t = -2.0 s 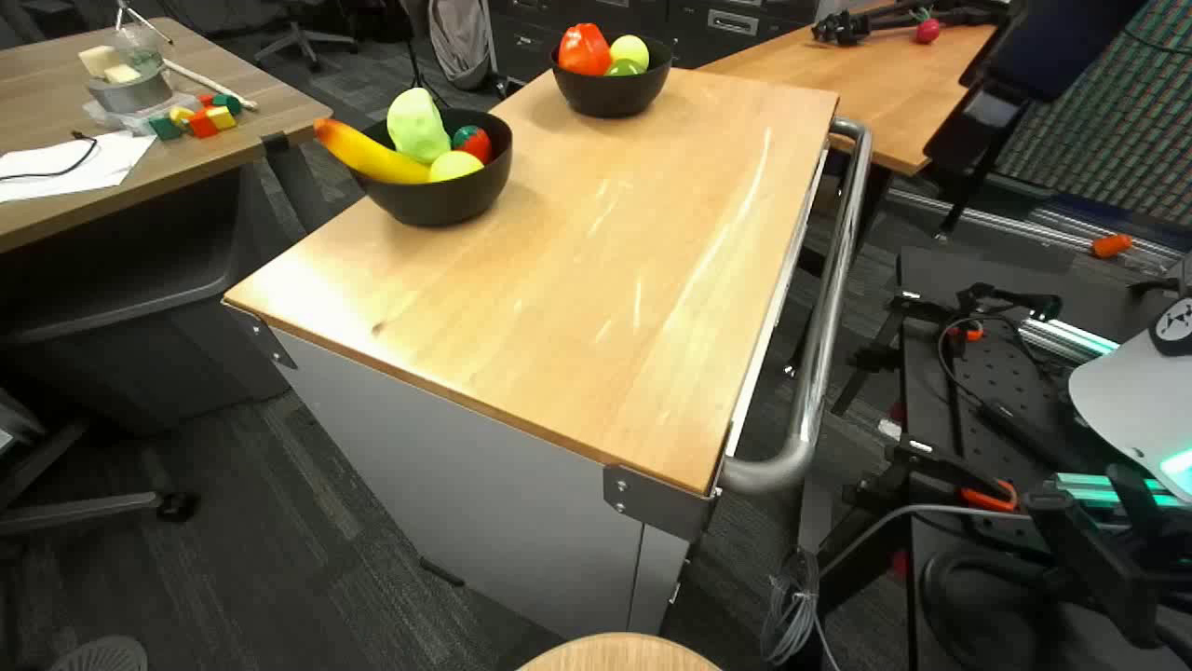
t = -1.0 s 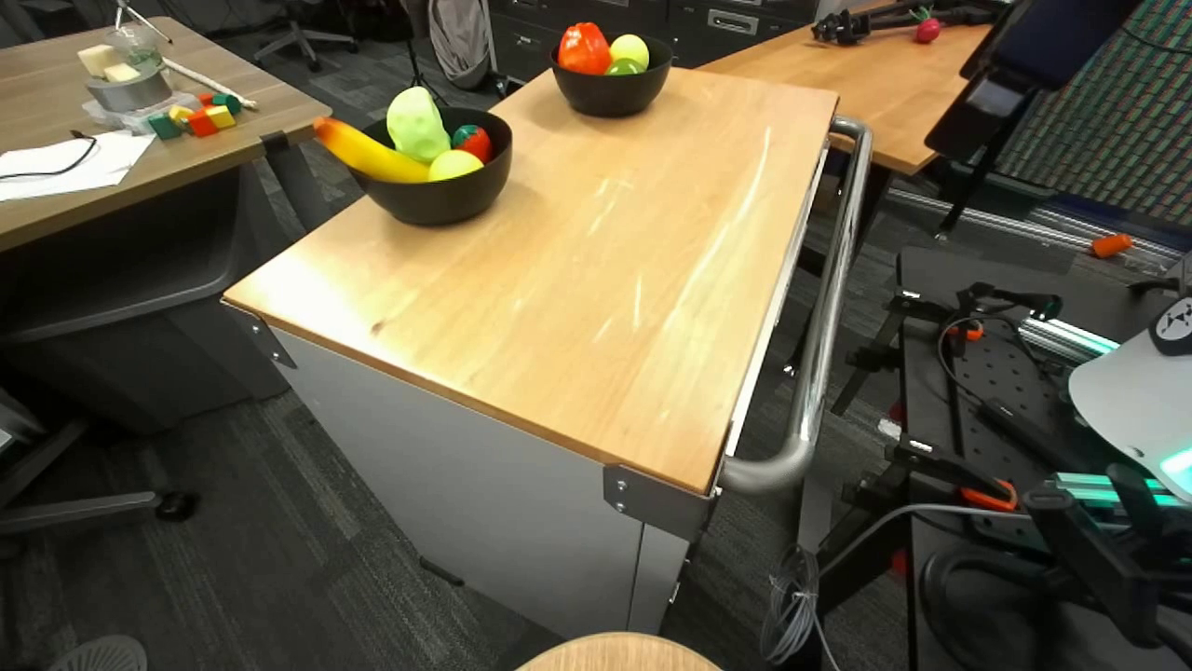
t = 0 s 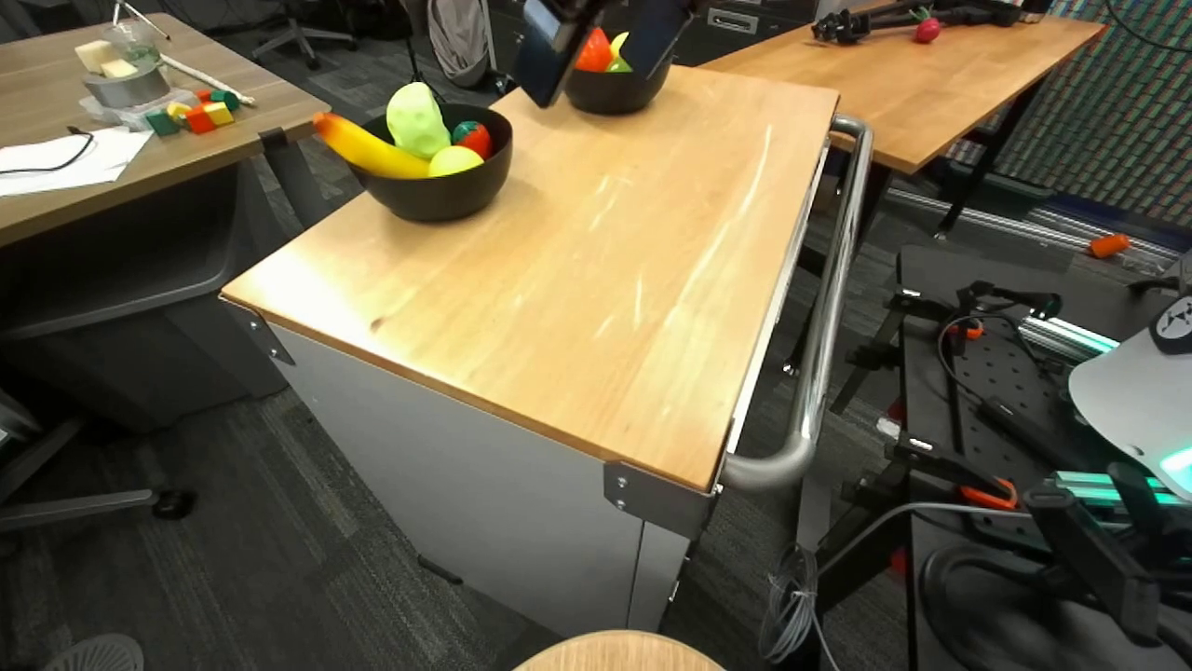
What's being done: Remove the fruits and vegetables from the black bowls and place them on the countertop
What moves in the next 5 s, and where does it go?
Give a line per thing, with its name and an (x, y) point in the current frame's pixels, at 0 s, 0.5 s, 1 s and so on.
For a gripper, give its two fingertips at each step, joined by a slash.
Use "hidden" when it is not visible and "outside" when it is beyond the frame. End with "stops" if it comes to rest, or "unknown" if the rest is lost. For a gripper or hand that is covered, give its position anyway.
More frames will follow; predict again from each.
light green pear: (417, 127) (417, 127) (417, 127) (417, 127) (418, 127) (421, 121) (430, 84) (439, 47) (512, 69) (611, 186) (651, 261)
green round fruit: (458, 144) (458, 144) (458, 144) (458, 144) (458, 144) (456, 143) (443, 143) (431, 142) stops
gripper: (629, 70)/(537, 97) (629, 79)/(544, 113) (550, 38)/(469, 58) (463, 72)/(380, 83) (457, 94)/(374, 107) (464, 122)/(392, 138) (456, 140)/(417, 150) (446, 85)/(415, 93) (529, 111)/(508, 116) (618, 222)/(605, 228) (650, 299)/(647, 301)

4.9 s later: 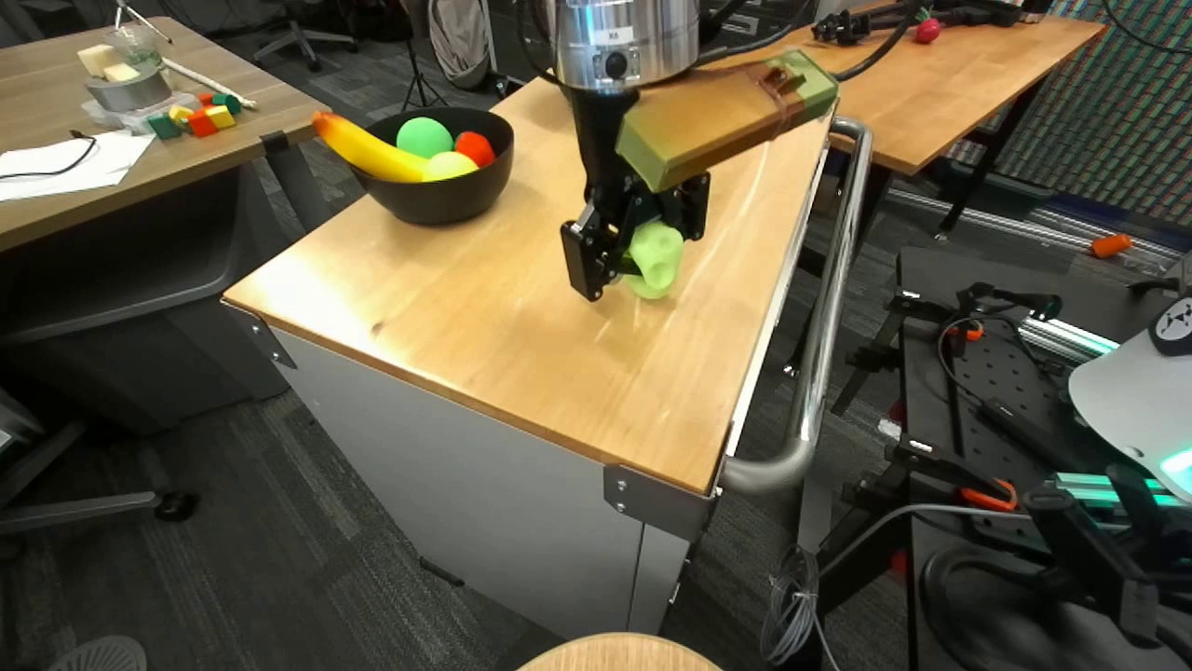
light green pear: (652, 259) (644, 270) (587, 281) (544, 292) (578, 301) (593, 309) stops
yellow lemon: (449, 173) (449, 173) (449, 173) (449, 173) (449, 173) (449, 173) (450, 173) (439, 175) (429, 177) stops
gripper: (647, 292)/(645, 294) (660, 289)/(624, 316) (607, 169)/(533, 218) (569, 130)/(485, 169) (492, 75)/(430, 139) (403, 118)/(347, 178) (359, 96)/(320, 146) (375, 125)/(367, 140) (377, 113)/(372, 121) (381, 84)/(349, 125) (394, 113)/(357, 161)

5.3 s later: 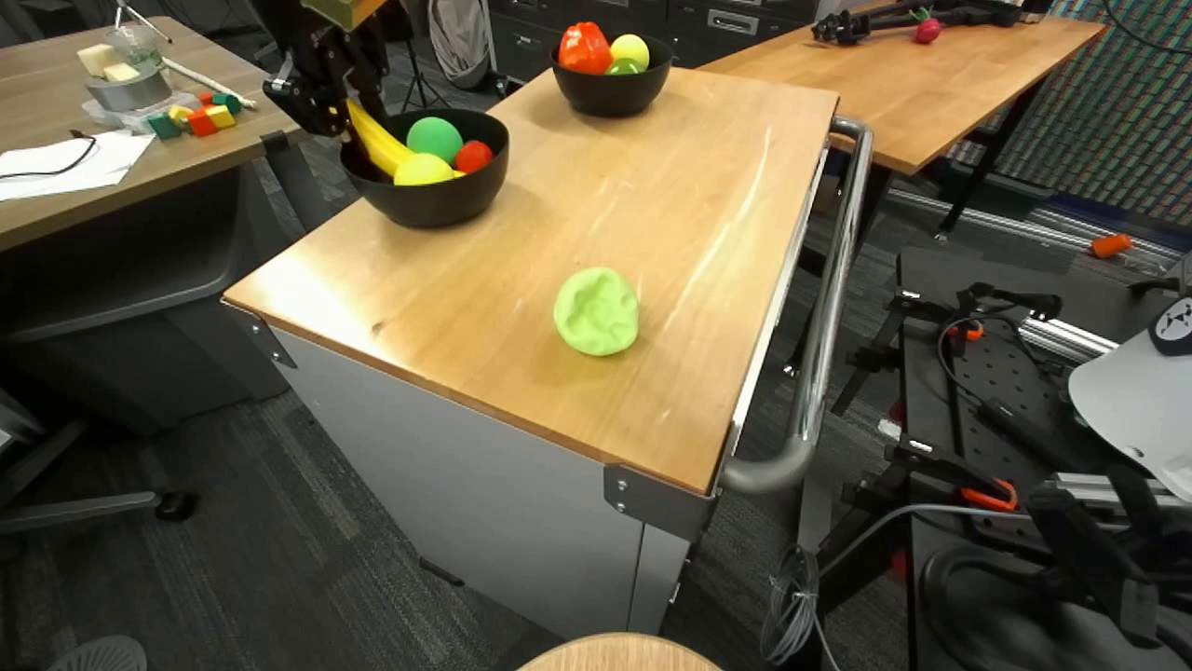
green round fruit: (434, 142) (423, 137) (411, 133) stops
yellow lemon: (423, 175) (445, 163) (468, 151) stops
red strawberry: (473, 158) (466, 148) (459, 137) stops
gripper: (383, 127)/(362, 154) (387, 118)/(367, 141) (373, 44)/(354, 72) outside outside outside outside outside outside outside outside

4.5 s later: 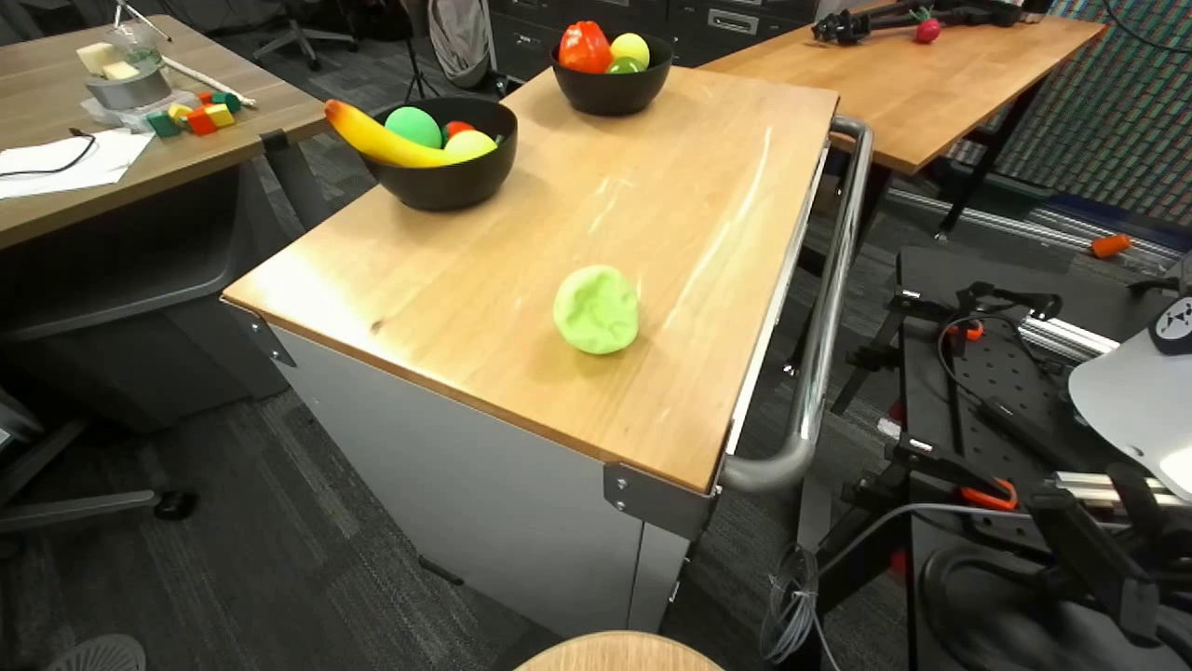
gripper: outside outside (603, 32)/(557, 27) (580, 23)/(542, 36) (503, 37)/(483, 87) (469, 28)/(456, 84) (391, 9)/(380, 74) (394, 24)/(385, 88) (377, 73)/(372, 139) (372, 120)/(370, 161) (373, 131)/(371, 156)

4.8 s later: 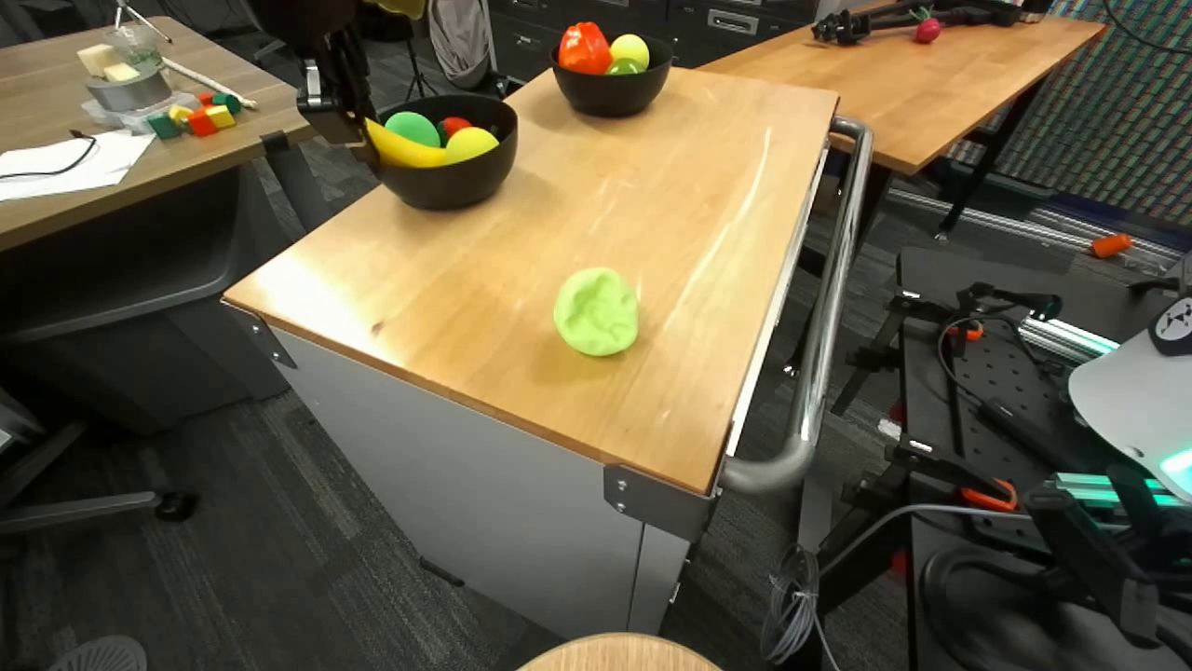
yellow banana: (400, 145) (424, 126) (441, 76) (486, 32) (533, 75) (563, 176) (576, 259) (572, 280) stops
green round fruit: (412, 136) (421, 142) (427, 150) (428, 155) (431, 157) (432, 158) (432, 158) hidden (432, 158) stops
gripper: (372, 132)/(370, 157) (387, 125)/(384, 149) (382, 40)/(383, 66) outside/(427, 16) (475, 43)/(475, 63) (502, 161)/(504, 183) (534, 277)/(540, 304) (488, 208)/(500, 269) outside outside outside

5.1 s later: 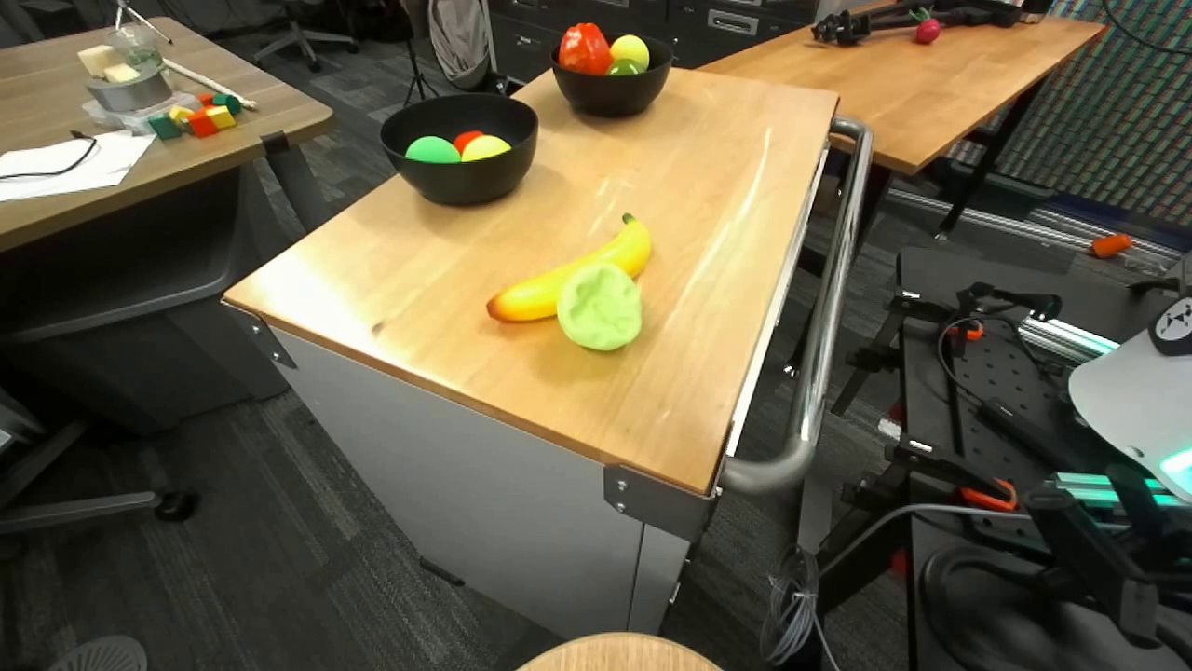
red strawberry: (469, 145) (469, 145) (469, 145) (469, 145) (469, 145) (456, 145) (443, 145) stops
gripper: outside outside (444, 33)/(406, 70) (474, 93)/(437, 124) (479, 124)/(443, 154) (483, 156)/(454, 189) (483, 169)/(466, 191) (449, 125)/(448, 126) (452, 82)/(437, 99) (484, 113)/(455, 148) (499, 150)/(477, 179)

